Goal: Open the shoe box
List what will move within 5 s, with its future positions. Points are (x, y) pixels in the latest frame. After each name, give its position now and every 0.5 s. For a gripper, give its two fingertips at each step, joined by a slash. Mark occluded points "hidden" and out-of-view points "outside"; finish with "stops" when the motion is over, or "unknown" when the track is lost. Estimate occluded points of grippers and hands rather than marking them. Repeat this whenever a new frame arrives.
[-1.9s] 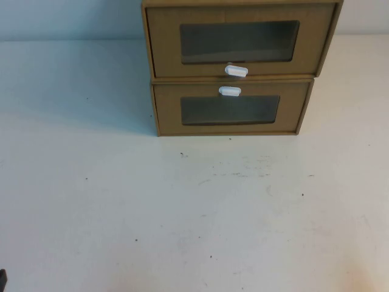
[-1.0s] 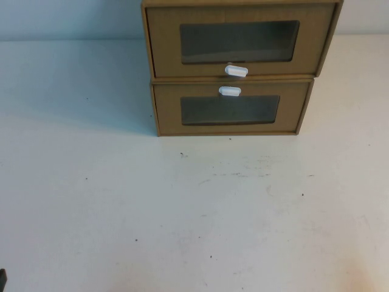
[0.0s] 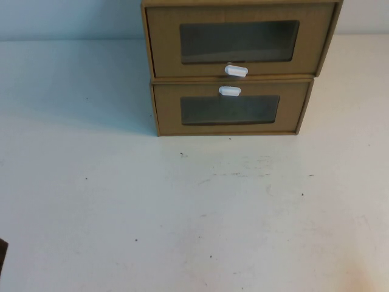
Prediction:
left gripper: (2, 240)/(8, 244) (51, 126)/(54, 135) (91, 34)/(91, 49) outside outside outside outside outside outside outside outside

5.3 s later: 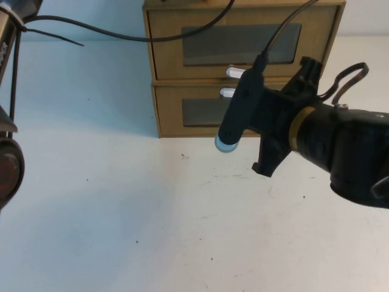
brown cardboard shoe box drawer: (242, 43) (243, 45) (243, 47) (243, 48) (244, 49) (244, 49) (249, 55) (257, 63) (264, 70) (272, 90) (271, 100)
left gripper: outside (208, 0)/(208, 2) (210, 0)/(209, 3) (213, 1)/(211, 5) (214, 1)/(211, 5) stops
right gripper: (246, 109)/(267, 100) (234, 106)/(252, 99) (234, 96)/(250, 91) (234, 85)/(248, 83) (234, 79)/(247, 78) (236, 77)/(245, 77) (242, 88)/(250, 88) (248, 101)/(257, 101) (255, 114)/(263, 114) (263, 153)/(272, 152) (264, 173)/(274, 173)

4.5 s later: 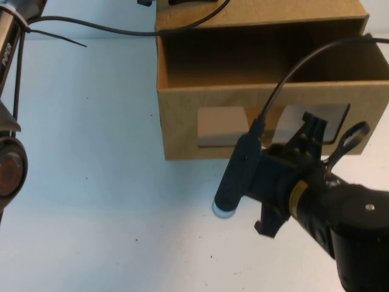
brown cardboard shoe box drawer: (272, 90) (271, 100) (271, 109) stops
left gripper: (216, 0)/(215, 1) (216, 0)/(215, 1) (216, 0)/(215, 1) outside outside outside outside (18, 100)/(30, 109) (31, 180)/(41, 189) (51, 253)/(60, 261) (67, 280)/(75, 286)
right gripper: (263, 153)/(272, 152) (264, 173)/(274, 173) (265, 194)/(275, 194) (289, 215)/(302, 209) (312, 231)/(328, 220) outside outside outside outside outside outside

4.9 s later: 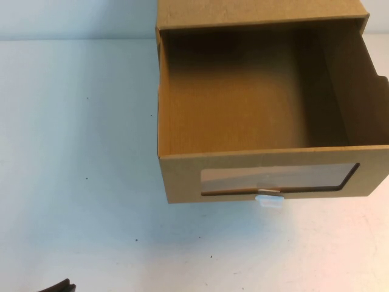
left gripper: (67, 280)/(75, 286) (67, 281)/(74, 287) (67, 282)/(74, 288) (67, 282)/(74, 288) (67, 282)/(74, 288) (45, 275)/(52, 280) (19, 265)/(26, 269) (2, 261)/(10, 263) (2, 264)/(8, 266) (1, 268)/(6, 269) (1, 269)/(5, 271)

